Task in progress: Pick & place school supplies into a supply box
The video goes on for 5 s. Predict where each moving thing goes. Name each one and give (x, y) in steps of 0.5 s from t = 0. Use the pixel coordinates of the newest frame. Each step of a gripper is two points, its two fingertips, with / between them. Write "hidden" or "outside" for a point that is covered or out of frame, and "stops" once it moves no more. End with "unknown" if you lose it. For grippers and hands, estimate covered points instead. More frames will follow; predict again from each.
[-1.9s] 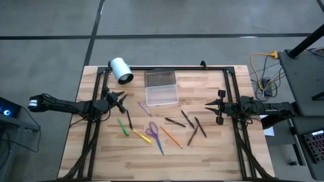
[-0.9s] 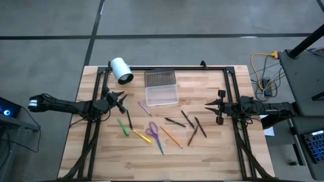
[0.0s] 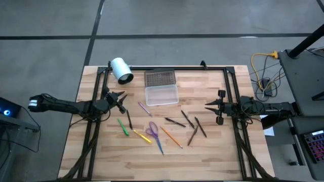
robot's left gripper: (125, 93)/(127, 95) (125, 93)/(127, 95) (128, 96)/(129, 98) (131, 99)/(132, 102) (134, 107)/(135, 110) (140, 112)/(139, 116) (141, 126)/(140, 129) (142, 132)/(141, 135) stops

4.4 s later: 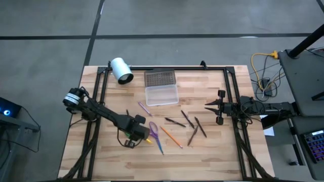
yellow pen: (142, 136) (143, 136) (143, 136) (144, 136) (152, 123) (156, 110) (158, 100) (160, 93) (162, 90) (161, 90) (158, 94)
robot's left gripper: (141, 134)/(140, 137) (141, 134)/(140, 137) (141, 135)/(140, 136) (144, 135)/(144, 136) (150, 122)/(150, 123) (152, 108)/(152, 109) (154, 99)/(155, 99) (157, 91)/(157, 92) (158, 89)/(158, 90) (158, 89)/(158, 90) (158, 91)/(159, 92)

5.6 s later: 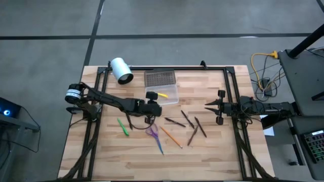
robot's left gripper: (159, 105)/(159, 107) (158, 114)/(158, 115) (157, 118)/(157, 119) (159, 119)/(158, 120) (165, 128)/(165, 129) (166, 132)/(166, 133) (165, 134)/(164, 135) (165, 133)/(164, 134) (166, 132)/(165, 133) stops

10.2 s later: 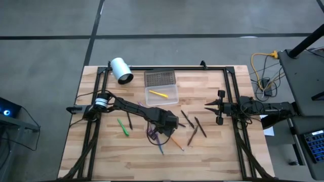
robot's left gripper: (165, 129)/(165, 129) (166, 127)/(166, 127) (166, 126)/(166, 126) (165, 126)/(165, 126) (167, 122)/(167, 122) (171, 121)/(170, 122) (177, 120)/(175, 123) (177, 121)/(176, 123) (176, 120)/(175, 122) (176, 120)/(175, 121) (174, 115)/(174, 115)

